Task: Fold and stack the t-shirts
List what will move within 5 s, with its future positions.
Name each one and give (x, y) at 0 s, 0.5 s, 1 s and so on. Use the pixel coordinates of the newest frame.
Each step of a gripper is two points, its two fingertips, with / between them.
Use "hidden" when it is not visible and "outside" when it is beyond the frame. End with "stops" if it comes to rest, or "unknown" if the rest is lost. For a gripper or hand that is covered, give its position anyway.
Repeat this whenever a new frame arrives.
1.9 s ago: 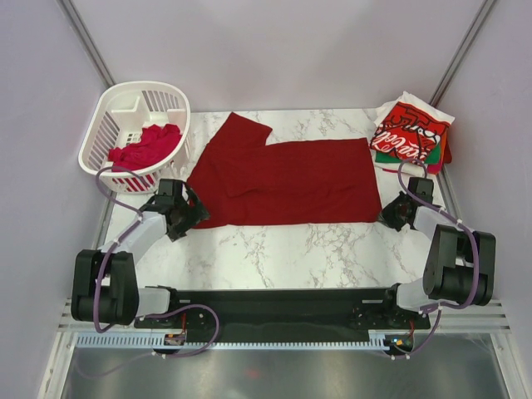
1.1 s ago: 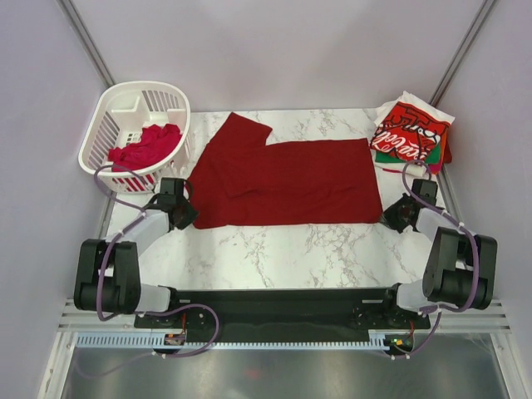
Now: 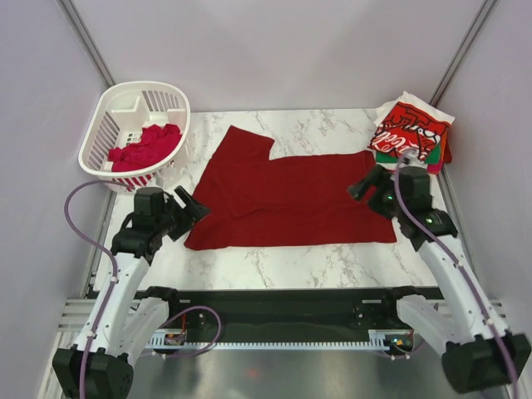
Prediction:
robot's left gripper: (191, 224)/(208, 209) (174, 209)/(197, 199) (164, 216)/(187, 205) (162, 216)/(185, 206) (163, 217)/(185, 206) (162, 217)/(186, 206) (163, 217)/(186, 206) (175, 220)/(200, 209) (184, 240)/(207, 225) (186, 243)/(208, 227) (198, 231)/(198, 231)
robot's right gripper: (348, 190)/(368, 202) (242, 209)/(253, 204) (226, 219)/(236, 212) (230, 220)/(238, 214) (235, 216)/(238, 213) (240, 207)/(240, 207) (254, 166)/(277, 157) (294, 174)/(321, 170) (375, 212)/(395, 230) (374, 216)/(383, 227) (380, 228)/(380, 228)

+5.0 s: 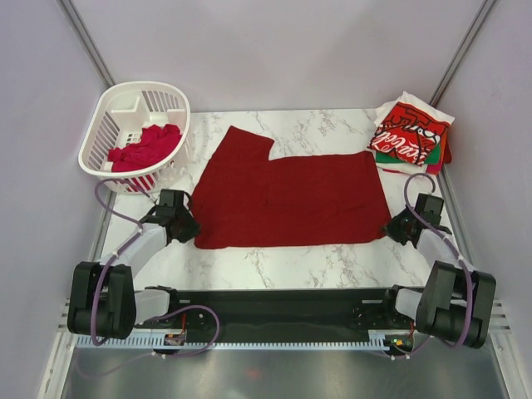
dark red t-shirt: (284, 196) (288, 205) (288, 214) stops
robot's left gripper: (198, 231)/(198, 231) (198, 233)/(198, 233) (194, 251)/(211, 232) (186, 206)/(207, 190) (217, 134)/(236, 127) (229, 143)/(246, 139) (230, 138)/(247, 135) (239, 140)/(248, 138) (243, 140)/(243, 140) (240, 138)/(240, 138) (236, 137)/(236, 137)
robot's right gripper: (382, 228)/(382, 228) (389, 234)/(389, 234) (380, 232)/(394, 255) (376, 207)/(391, 228) (352, 200)/(370, 216) (351, 198)/(368, 212) (349, 199)/(366, 214) (348, 200)/(365, 214) (347, 203)/(365, 217) (367, 160)/(388, 174) (375, 165)/(389, 172)

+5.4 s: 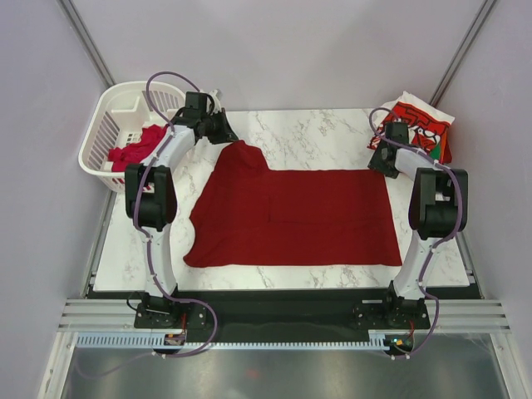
dark red t-shirt: (288, 214) (288, 214) (288, 214) (289, 215) (291, 224) (292, 233) (293, 234) (293, 234) (291, 228) (277, 222) (273, 220)
robot's left gripper: (237, 139)/(237, 139) (237, 139)/(237, 139) (236, 143)/(236, 143) (226, 149)/(226, 149) (218, 187)/(218, 187) (212, 213)/(212, 213) (193, 228)/(215, 221) (202, 236)/(220, 227) (218, 226)/(234, 221) (256, 152)/(269, 148) (269, 130)/(287, 125)
robot's right gripper: (375, 169)/(387, 174) (380, 171)/(382, 172) (379, 172)/(379, 172) (385, 173)/(385, 173) (387, 200)/(387, 200) (392, 216)/(392, 216) (388, 212)/(408, 232) (354, 200)/(373, 212) (332, 210)/(349, 217) (287, 255)/(307, 259) (270, 227)/(297, 223)

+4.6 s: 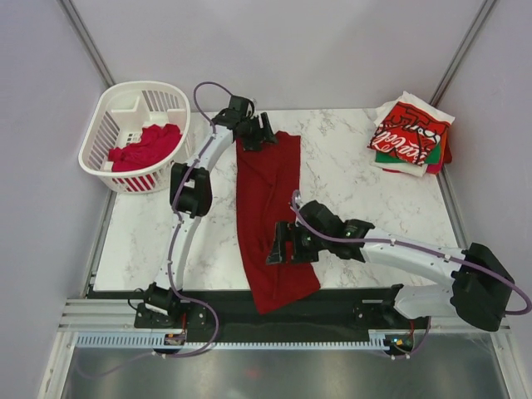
dark red t-shirt: (273, 220) (273, 220) (273, 220) (273, 211) (274, 189) (274, 188) (274, 188) (274, 188) (274, 188) (274, 188) (274, 194)
robot's left gripper: (263, 149)/(278, 143) (255, 116)/(276, 110) (227, 201)/(250, 197) (203, 221)/(228, 221) (204, 224)/(230, 223) (217, 231)/(240, 227) (232, 255)/(251, 250) (241, 262)/(258, 258) (244, 264)/(258, 261) (256, 264)/(257, 264) (259, 266)/(259, 266)
robot's right gripper: (268, 260)/(290, 260) (274, 217)/(301, 214) (268, 183)/(288, 181) (265, 175)/(272, 175) (259, 148)/(277, 151) (287, 141)/(310, 143) (308, 240)/(323, 242) (307, 256)/(316, 259) (311, 260)/(311, 260) stops

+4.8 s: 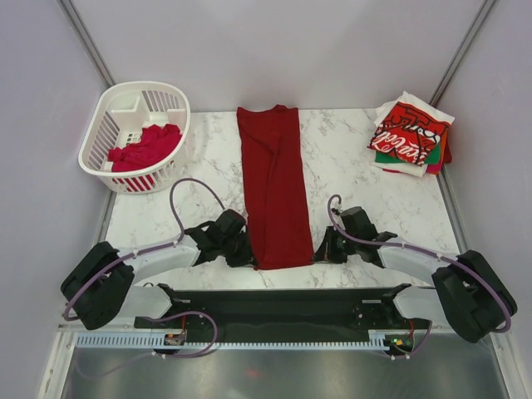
dark red t-shirt: (274, 189) (273, 201) (272, 183) (271, 180) (271, 177) stops
robot's left gripper: (257, 264)/(257, 264) (256, 277)/(256, 277) (260, 241)/(260, 241) (245, 211)/(245, 211) (244, 192)/(244, 192) (247, 184)/(247, 184) (232, 171)/(252, 168) (237, 170)/(258, 167) (228, 221)/(250, 219) (227, 227)/(248, 224) (227, 231)/(249, 228)
robot's right gripper: (312, 260)/(312, 260) (315, 266)/(315, 266) (311, 232)/(311, 232) (306, 199)/(306, 199) (302, 188)/(302, 188) (304, 182)/(304, 182) (295, 153)/(313, 159) (302, 167)/(309, 169) (298, 222)/(314, 226) (296, 222)/(305, 224) (301, 224)/(301, 224)

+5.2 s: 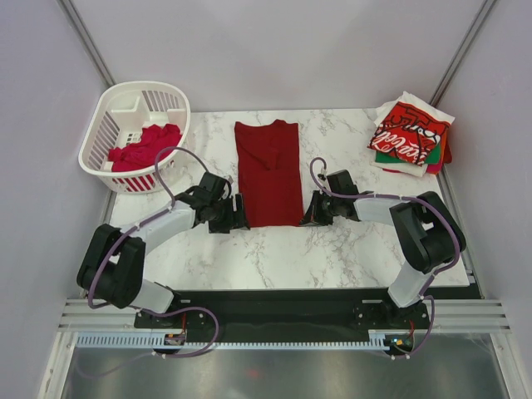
dark red t-shirt: (269, 174) (269, 174) (270, 184) (269, 193) (268, 195) (267, 194) (266, 194) (265, 188) stops
robot's left gripper: (230, 230)/(249, 227) (240, 224)/(252, 221) (246, 227)/(246, 227) (249, 246)/(249, 246) (245, 217)/(245, 217) (239, 186)/(239, 186) (238, 173)/(238, 173) (238, 168)/(238, 168) (219, 160)/(242, 154) (237, 155)/(254, 151) (238, 176)/(253, 173)
robot's right gripper: (301, 224)/(301, 224) (301, 225)/(301, 225) (302, 228)/(302, 228) (308, 246)/(308, 246) (307, 202)/(307, 202) (302, 174)/(302, 174) (295, 166)/(295, 166) (291, 161)/(296, 162) (298, 146)/(314, 150) (293, 196)/(293, 196) (297, 219)/(297, 219)

